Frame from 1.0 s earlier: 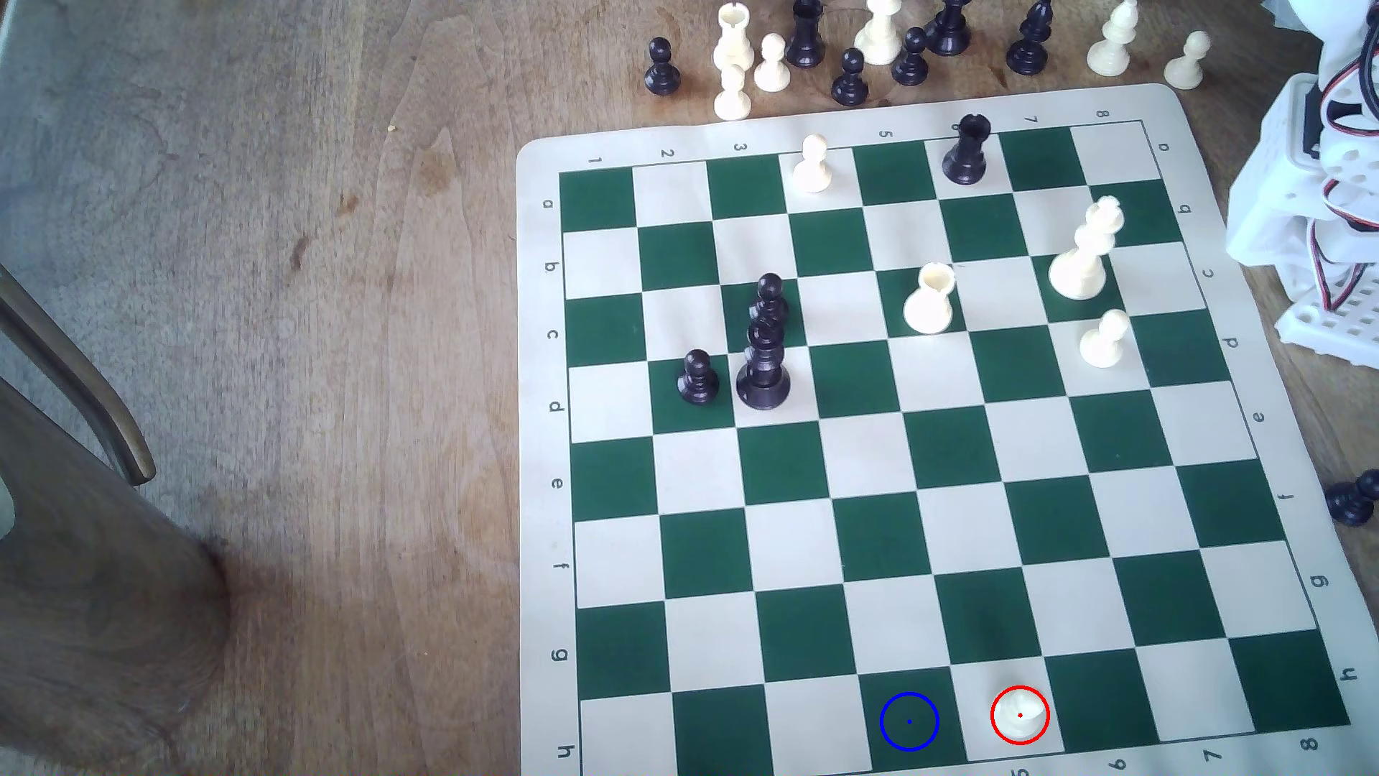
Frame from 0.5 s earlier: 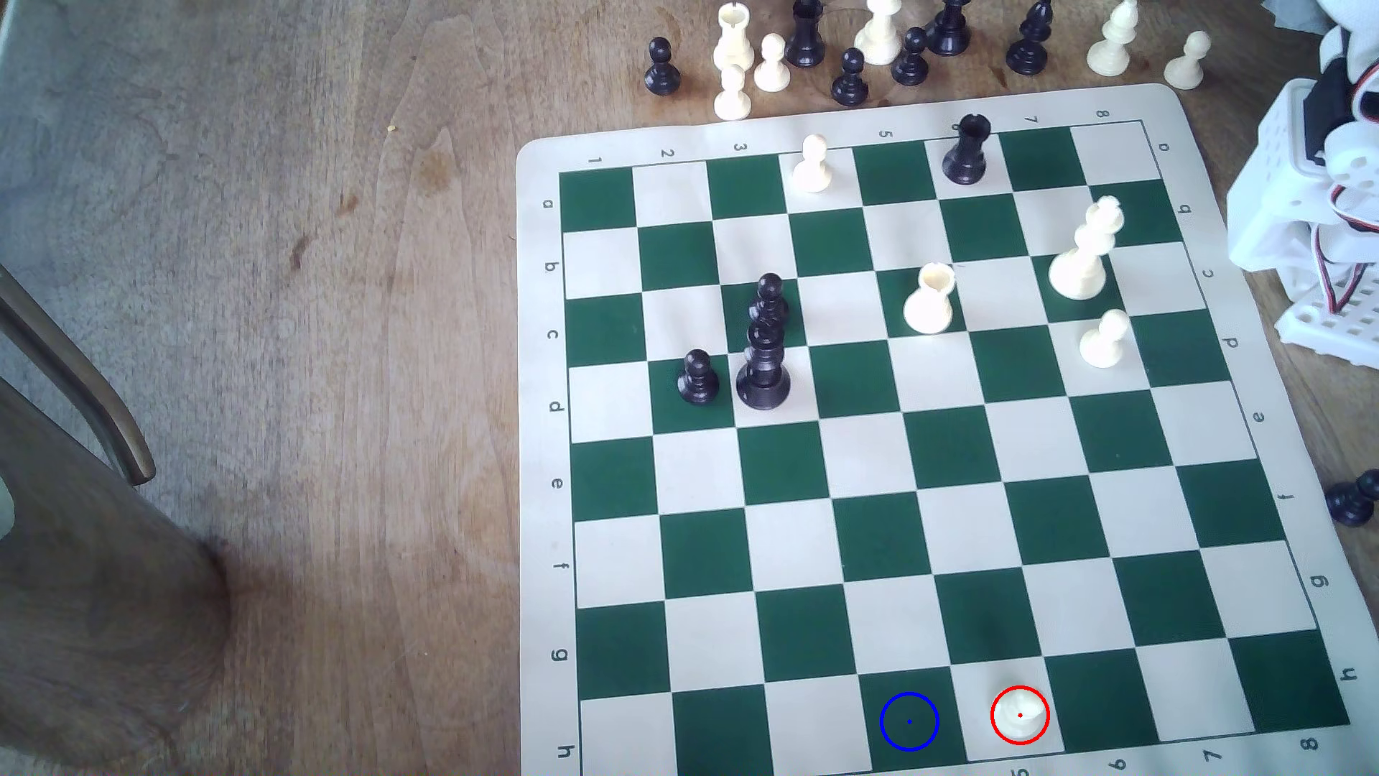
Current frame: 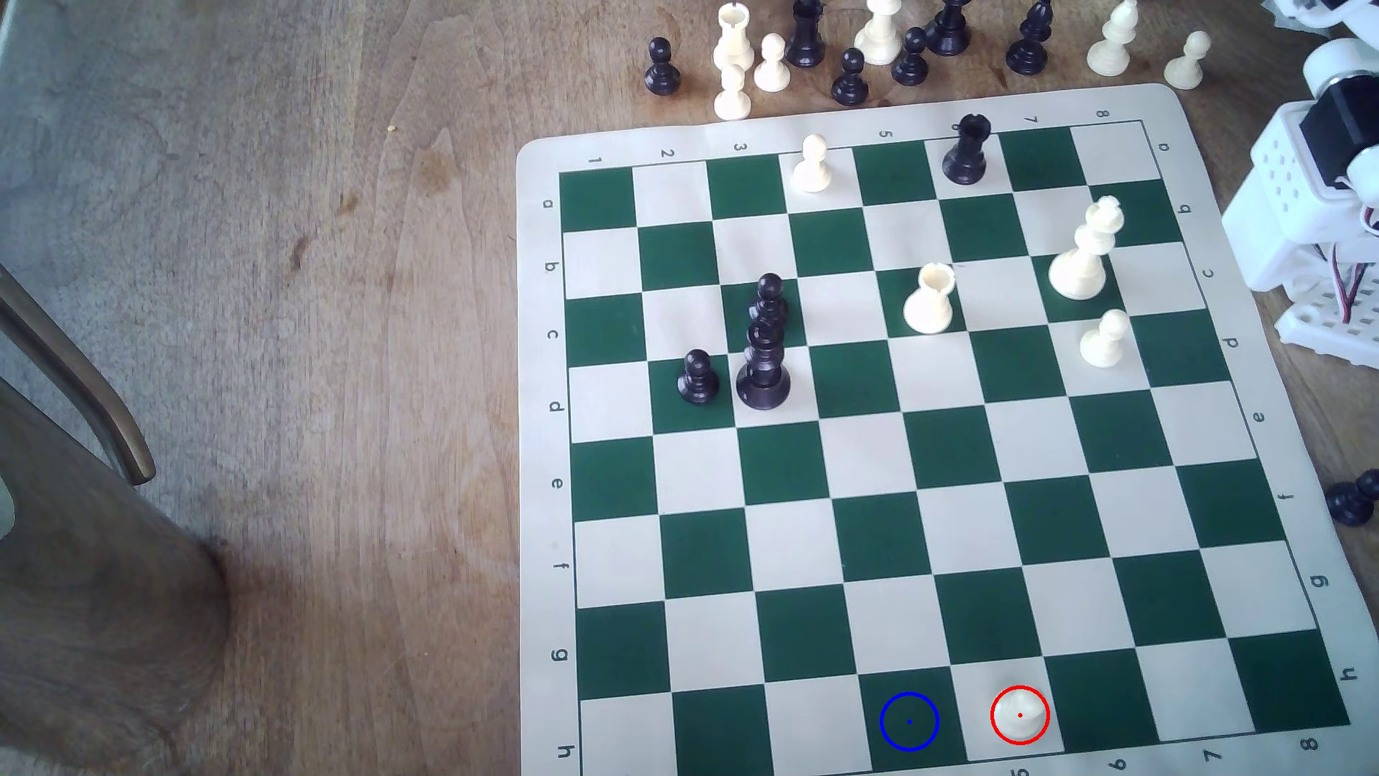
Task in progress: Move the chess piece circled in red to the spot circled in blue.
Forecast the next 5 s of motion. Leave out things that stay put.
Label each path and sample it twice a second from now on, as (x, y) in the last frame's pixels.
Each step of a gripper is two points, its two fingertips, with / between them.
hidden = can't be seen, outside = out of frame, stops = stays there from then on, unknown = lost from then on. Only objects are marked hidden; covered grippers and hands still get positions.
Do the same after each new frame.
gripper: outside (1135, 26)/outside (1107, 302)/(1106, 301) (1054, 522)/(1049, 514) (1025, 641)/(1011, 602) (1032, 683)/(1012, 626) (1036, 713)/(1015, 656) (1062, 727)/(1038, 671) (1042, 737)/(1020, 682) (1028, 729)/(1008, 680) (1020, 723)/(1010, 695)

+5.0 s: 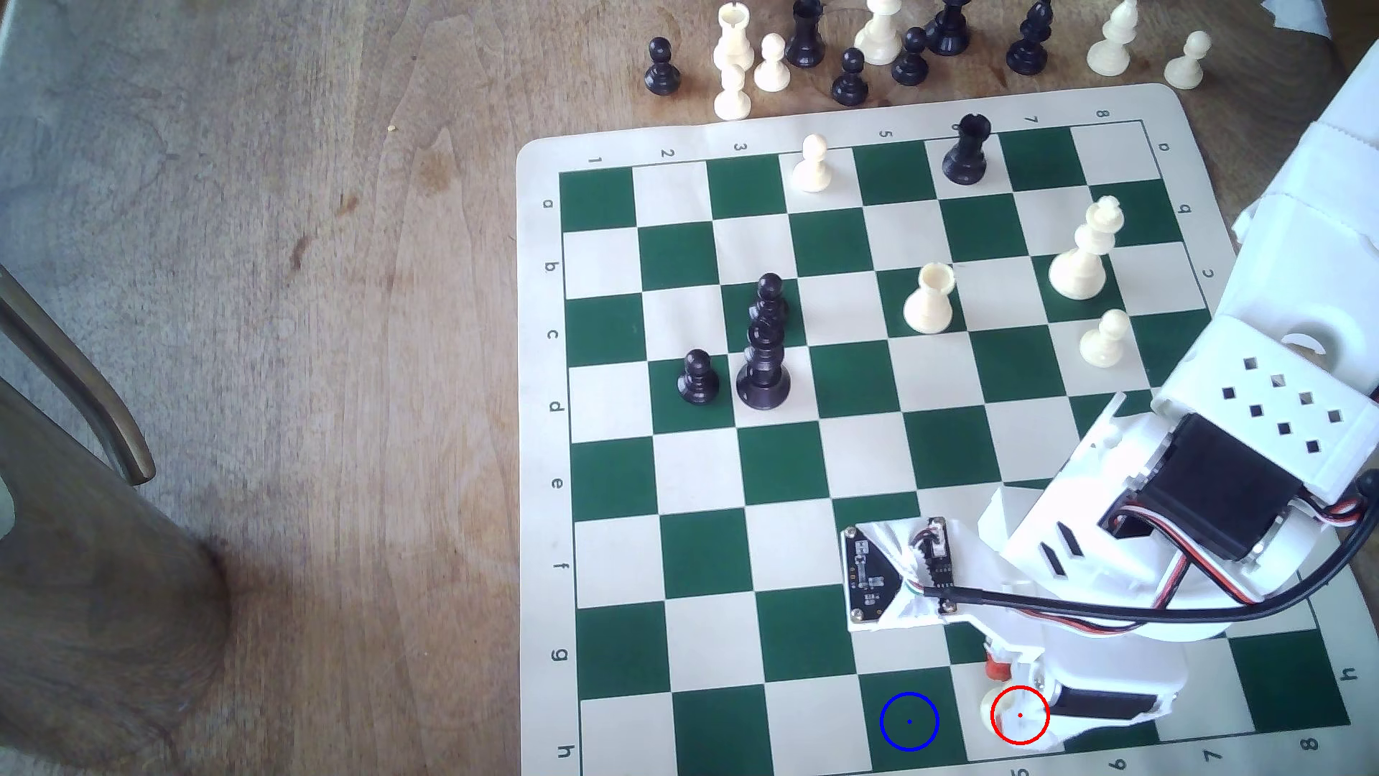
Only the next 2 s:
white pawn: (1015, 707) (1017, 694) (993, 638) (959, 676) (925, 715)
gripper: (1020, 723)/(1010, 695) (1023, 719)/(1020, 710) (1002, 685)/(998, 675) (939, 774)/(933, 765) (926, 775)/(919, 767)

